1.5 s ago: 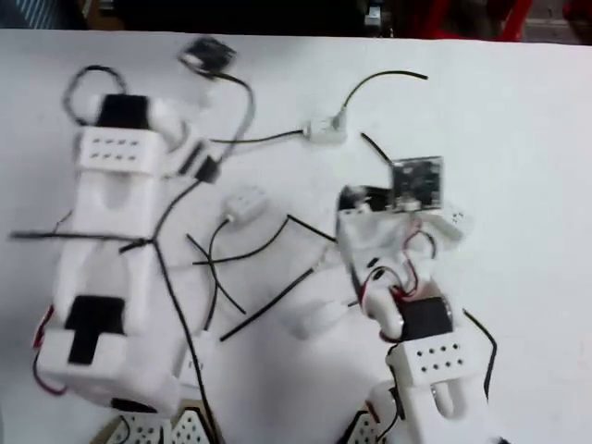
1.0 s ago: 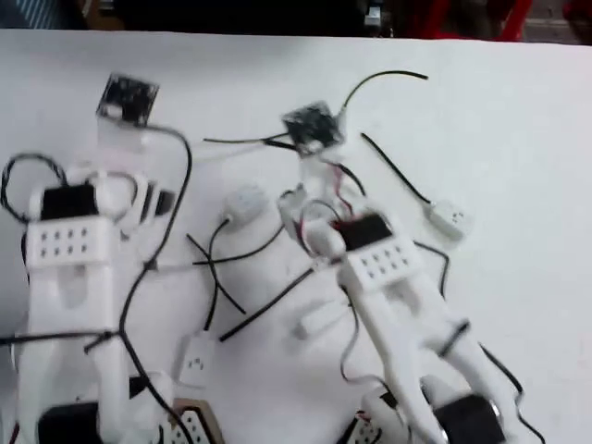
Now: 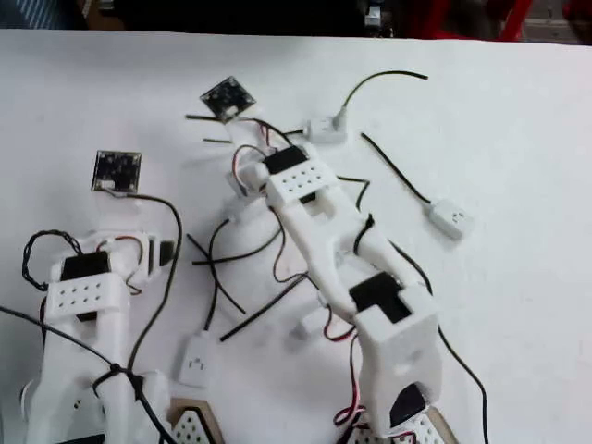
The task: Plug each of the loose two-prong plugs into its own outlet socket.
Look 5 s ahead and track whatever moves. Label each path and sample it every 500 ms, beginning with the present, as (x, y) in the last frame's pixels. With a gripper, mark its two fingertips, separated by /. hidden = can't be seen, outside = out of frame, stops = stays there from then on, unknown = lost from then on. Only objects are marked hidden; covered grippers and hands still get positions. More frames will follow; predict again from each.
white socket with curved cable: (246, 204) (247, 205) (247, 206) (248, 208) (249, 211) (251, 213) (253, 217) (257, 225) (261, 231) stops
right gripper: (238, 195)/(252, 186) (239, 196)/(254, 187) (241, 196)/(256, 188) (243, 196)/(258, 189) (245, 198)/(260, 190) (247, 200)/(262, 191) (250, 202)/(265, 194) (254, 209)/(269, 201) (258, 215)/(273, 207) (260, 217)/(274, 209) (261, 219)/(276, 211)

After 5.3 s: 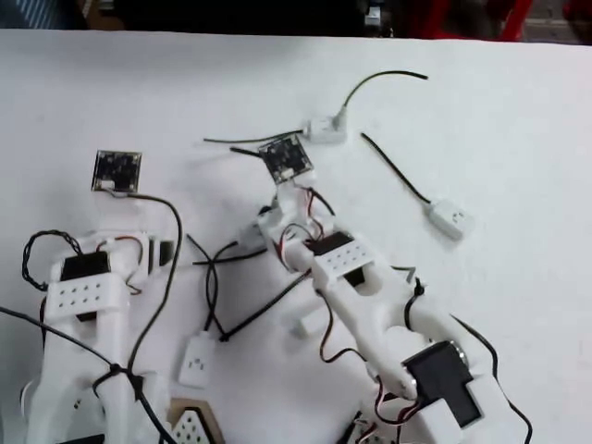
white socket with curved cable: (259, 232) (266, 218) (273, 204) (286, 159) (295, 144) stops
right gripper: (262, 220)/(277, 213) (271, 208)/(285, 201) (280, 196)/(294, 189) (295, 153)/(311, 149) (307, 133)/(322, 132) (316, 154)/(340, 149) (321, 196)/(342, 206) (324, 242)/(339, 271) (312, 259)/(326, 291) (311, 256)/(322, 281) (315, 251)/(320, 268)

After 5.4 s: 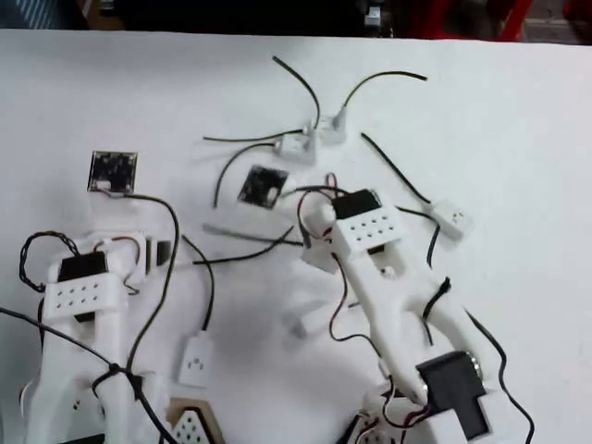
white plug with straight cable: (324, 248) (312, 240) (301, 231) (303, 233) (303, 233) (303, 233) (302, 231) (300, 229) (298, 227) (260, 243) (258, 241)
left gripper: (114, 257)/(132, 259) (115, 258)/(133, 260) (116, 259)/(134, 261) (116, 259)/(134, 261) (116, 259)/(134, 261) (116, 259)/(134, 261) (117, 257)/(136, 259) (119, 255)/(138, 258) (121, 253)/(140, 256) (143, 227)/(163, 229) (172, 224)/(191, 228)
right gripper: (319, 240)/(318, 257) (308, 239)/(314, 243) (296, 239)/(310, 228) (298, 243)/(312, 234) (298, 243)/(312, 234) (298, 243)/(312, 234) (295, 241)/(310, 232) (293, 238)/(308, 229) (290, 235)/(306, 227) (252, 249)/(269, 240) (250, 247)/(268, 238)

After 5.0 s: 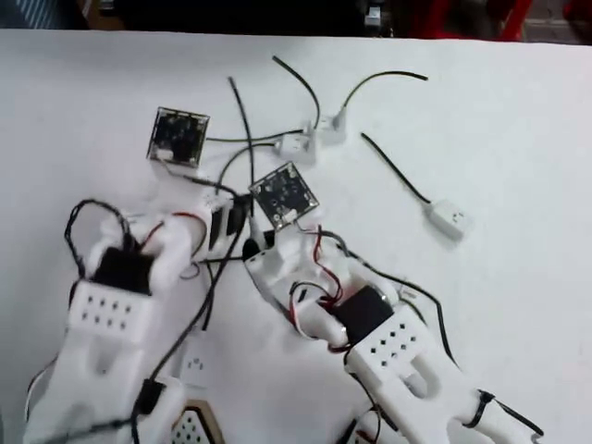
white plug with straight cable: (258, 241) hidden hidden hidden (440, 179) (440, 179) (440, 179) (440, 179) (438, 178) (435, 177) (432, 177)
white socket with thin cable: hidden hidden hidden hidden (322, 318) (298, 258) (275, 197) (280, 223) (281, 241) (279, 254) (277, 267)
left gripper: (172, 224)/(191, 228) (179, 259)/(199, 265) (217, 271)/(234, 285) (255, 284)/(270, 304) (292, 296)/(305, 324) (272, 248)/(284, 271) (252, 201)/(263, 218) (250, 228)/(261, 246) (250, 243)/(263, 261) (250, 247)/(266, 268) (250, 252)/(269, 274)
right gripper: (250, 247)/(268, 238) (252, 250)/(269, 241) (310, 224)/(324, 223) (368, 198)/(380, 205) (426, 172)/(435, 187) (426, 172)/(435, 187) (426, 172)/(435, 187) (426, 172)/(435, 187) (425, 172)/(433, 187) (422, 172)/(430, 186) (419, 171)/(427, 186)

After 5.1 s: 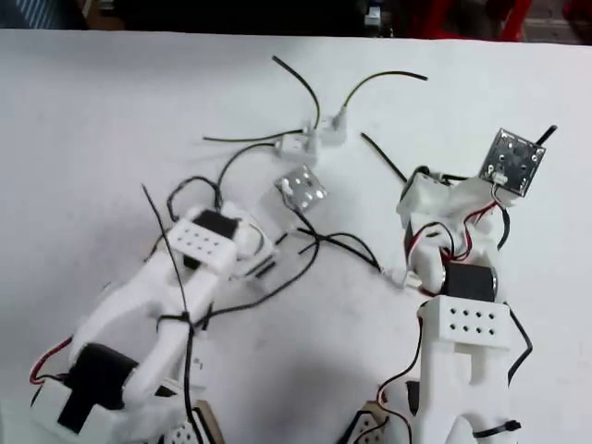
white plug with straight cable: (431, 177) (431, 177) hidden hidden hidden (400, 179) stops
white socket with thin cable: (277, 269) (281, 279) (277, 272) (275, 268) (275, 268) (275, 268) hidden (281, 203) (276, 230) (270, 258) hidden
left gripper: (250, 253)/(270, 276) (253, 260)/(270, 282) (201, 259)/(219, 274) (187, 258)/(206, 270) (227, 256)/(244, 275) (252, 235)/(266, 256) (246, 196)/(259, 213) (245, 215)/(259, 232) (239, 228)/(256, 248) (233, 242)/(254, 265) (259, 267)/(275, 293)
right gripper: (418, 171)/(426, 186) (418, 172)/(426, 186) (366, 194)/(378, 200) (354, 198)/(368, 201) (378, 184)/(390, 191) (388, 177)/(399, 187) stops

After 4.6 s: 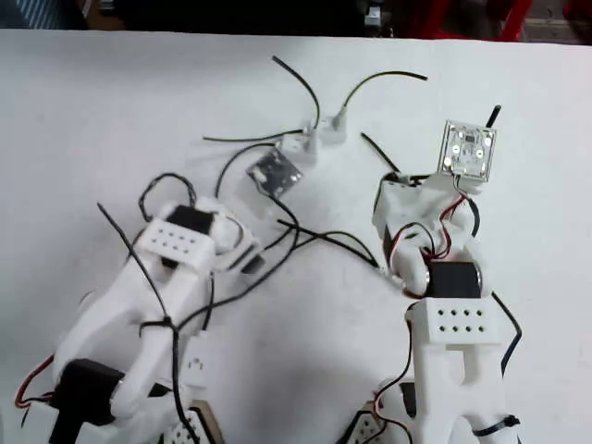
white plug with straight cable: (400, 179) (400, 179) (400, 179) (400, 179) (400, 179) (400, 179) (400, 179) (403, 180) (417, 181) (432, 183) (441, 184)
white socket with thin cable: (269, 264) hidden (304, 281) hidden hidden (277, 286) (277, 286) (277, 286) hidden hidden hidden
left gripper: (232, 244)/(253, 268) (265, 273)/(280, 299) (288, 281)/(299, 304) (278, 266)/(290, 290) (255, 244)/(272, 268) (220, 220)/(243, 242) (239, 247)/(259, 272) (232, 239)/(250, 259) (251, 256)/(269, 278) (271, 273)/(288, 296) (283, 283)/(300, 307)
right gripper: (388, 177)/(399, 187) (388, 177)/(399, 187) (388, 177)/(399, 187) (388, 177)/(399, 187) (388, 177)/(399, 187) (388, 177)/(399, 187) (388, 177)/(399, 187) (390, 177)/(401, 187) (405, 177)/(415, 189) (420, 178)/(428, 191) (428, 179)/(437, 192)

